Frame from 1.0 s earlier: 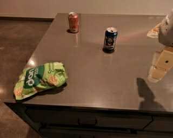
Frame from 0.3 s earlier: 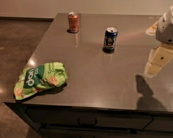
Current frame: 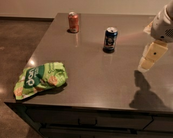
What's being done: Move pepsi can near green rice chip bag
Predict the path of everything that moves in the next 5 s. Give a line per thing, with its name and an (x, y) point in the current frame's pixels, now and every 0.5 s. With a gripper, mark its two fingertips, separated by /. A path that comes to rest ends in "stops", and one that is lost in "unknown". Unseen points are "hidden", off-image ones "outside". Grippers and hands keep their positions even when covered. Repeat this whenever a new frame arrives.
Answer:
blue pepsi can: (110, 40) (110, 40) (110, 40) (110, 40) (110, 40) (110, 40) (110, 40) (110, 39) (109, 40) (103, 43) (95, 48)
robot gripper: (141, 71)/(144, 31) (132, 63)/(140, 29) (125, 56)/(137, 28) (119, 51)/(133, 27) (114, 46)/(129, 26) (110, 44)/(125, 26) (106, 43)/(120, 27) (105, 42)/(114, 31) (105, 41)/(110, 34) (100, 44)/(105, 36) (93, 49)/(98, 41)

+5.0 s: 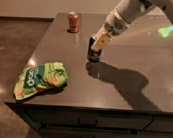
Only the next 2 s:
blue pepsi can: (95, 48) (84, 58) (75, 67) (72, 70) (72, 71)
robot gripper: (93, 49)/(98, 41) (82, 61)/(86, 50) (73, 70)/(77, 58) (70, 74)/(74, 62) (69, 76)/(74, 64)

